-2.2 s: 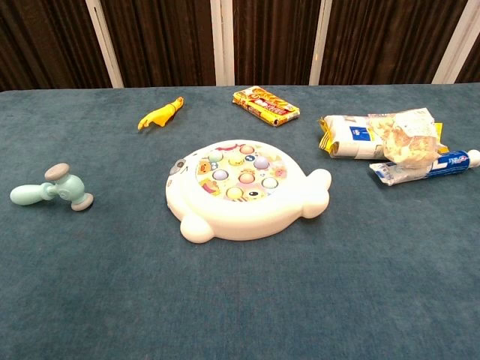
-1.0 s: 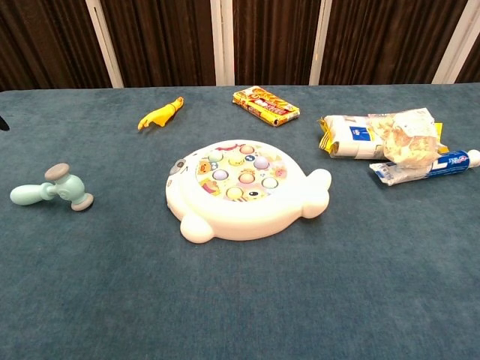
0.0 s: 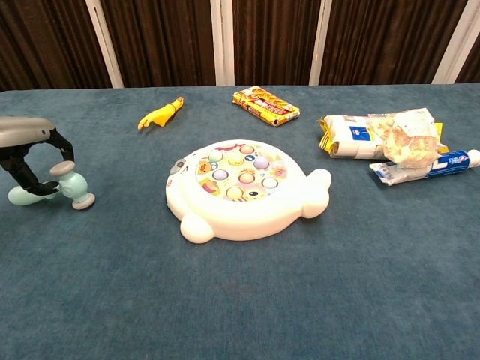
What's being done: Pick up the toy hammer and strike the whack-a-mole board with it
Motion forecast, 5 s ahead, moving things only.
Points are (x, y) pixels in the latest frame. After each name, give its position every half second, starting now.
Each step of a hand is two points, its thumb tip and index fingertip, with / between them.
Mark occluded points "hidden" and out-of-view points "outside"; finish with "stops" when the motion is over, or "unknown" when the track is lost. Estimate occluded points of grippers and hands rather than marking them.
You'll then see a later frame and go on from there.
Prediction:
mint green toy hammer: (55, 188) (54, 189) (54, 190) (54, 190) (57, 184) (74, 164) (104, 136) (165, 105) (206, 118) (232, 130) (240, 133)
five-fingered robot hand: (59, 189)/(70, 166) (57, 193)/(66, 170) (58, 196)/(66, 173) (59, 196)/(66, 175) (62, 189)/(66, 171) (79, 169)/(80, 152) (110, 141)/(110, 124) (172, 110)/(170, 93) (215, 123)/(216, 107) (241, 135)/(246, 120) (250, 138)/(255, 123)

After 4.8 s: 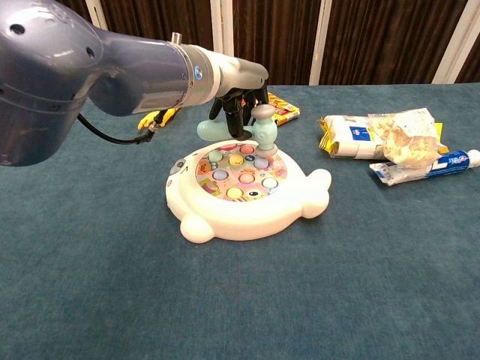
mint green toy hammer: (241, 130) (240, 138) (236, 135) (216, 123) (207, 127) (213, 135) (215, 136) (177, 111) (95, 125) (60, 149) (52, 177)
five-fingered robot hand: (251, 135)/(256, 120) (250, 143)/(255, 128) (247, 140)/(252, 125) (227, 127)/(232, 112) (219, 131)/(224, 116) (225, 139)/(229, 124) (227, 139)/(232, 124) (190, 115)/(193, 99) (108, 130)/(111, 113) (72, 154)/(76, 137) (63, 181)/(68, 164)

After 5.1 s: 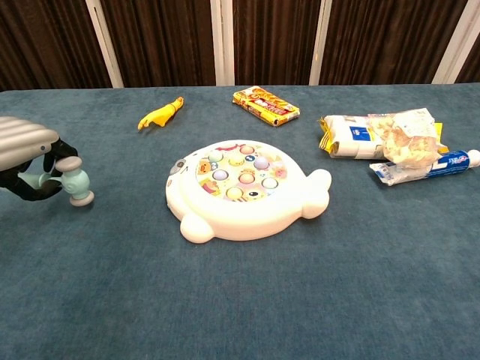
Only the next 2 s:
five-fingered robot hand: (61, 186)/(66, 169) (63, 192)/(67, 176) (61, 196)/(63, 178) (44, 213)/(55, 179) (34, 213)/(51, 177)

